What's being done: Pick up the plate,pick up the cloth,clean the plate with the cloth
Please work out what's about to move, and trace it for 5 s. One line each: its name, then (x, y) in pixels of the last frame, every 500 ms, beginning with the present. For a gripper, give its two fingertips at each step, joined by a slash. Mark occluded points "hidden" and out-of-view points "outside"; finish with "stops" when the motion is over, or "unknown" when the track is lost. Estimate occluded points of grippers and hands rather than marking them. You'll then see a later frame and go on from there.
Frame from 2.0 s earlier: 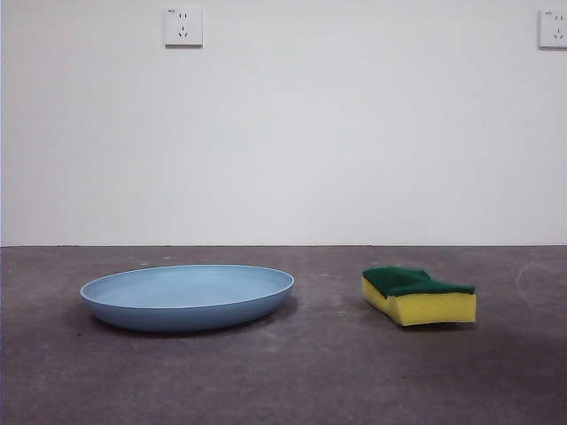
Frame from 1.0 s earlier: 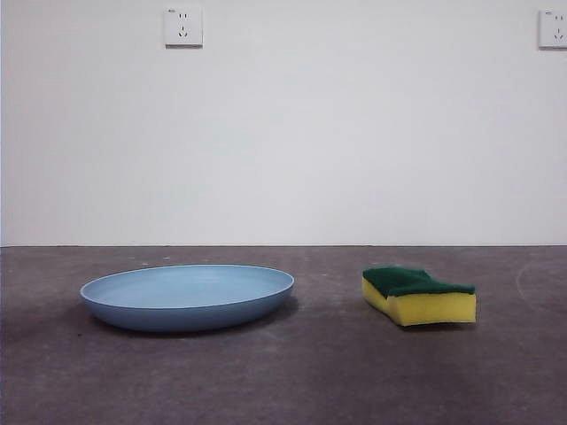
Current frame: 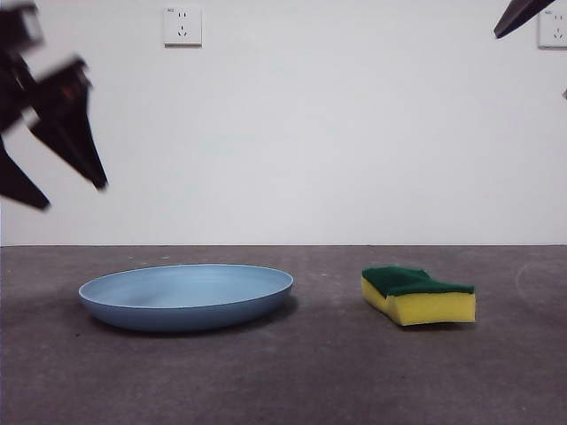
blue plate: (187, 297) (187, 297) (187, 297) (182, 277) (168, 224) (141, 132) (138, 106) (164, 202) (254, 232) (288, 235) (307, 204)
yellow and green sponge: (419, 297) (419, 297) (419, 297) (419, 297) (419, 297) (419, 297) (416, 298) (410, 248) (290, 216) (364, 217) (286, 203)
left gripper: (104, 188)/(47, 207) (131, 249)/(76, 265) (135, 275)/(84, 288) (123, 266)/(86, 273) (104, 204)/(87, 207) (65, 110)/(57, 114) (60, 83)/(51, 89) (96, 167)/(86, 170) (173, 196)/(165, 199) (198, 200)/(189, 203) (218, 179)/(209, 182)
right gripper: (496, 35)/(563, 95) (496, 35)/(563, 95) (496, 36)/(563, 95) (484, 53)/(550, 106) (453, 93)/(516, 129) (407, 191)/(464, 204) (402, 278)/(433, 278) (406, 239)/(422, 239) (287, 203)/(301, 206) (357, 215)/(370, 216) (291, 192)/(305, 196)

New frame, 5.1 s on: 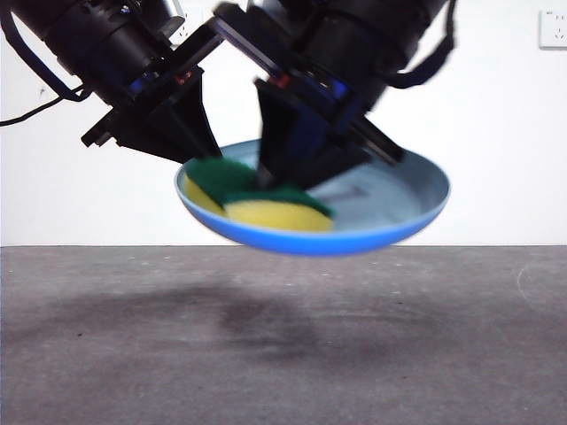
blue plate: (312, 196) (300, 207) (219, 228) (190, 297) (190, 302) stops
yellow and green sponge: (257, 199) (323, 169) (377, 44) hidden (463, 73) (429, 293) (440, 296) stops
left gripper: (223, 174)/(214, 177) (208, 189)/(200, 192) (147, 195)/(139, 197) (129, 272)/(114, 274) (161, 168)/(101, 181) (119, 2)/(60, 40) (115, 3)/(57, 41) (87, 0)/(75, 1) (54, 4)/(50, 6) (53, 23)/(49, 26) (51, 55)/(48, 59)
right gripper: (265, 185)/(279, 189) (319, 166)/(332, 168) outside outside (456, 64)/(469, 64) (418, 270)/(443, 272) (387, 190)/(469, 204) outside (531, 19)/(534, 25) (532, 24)/(536, 29) (535, 31)/(538, 36)

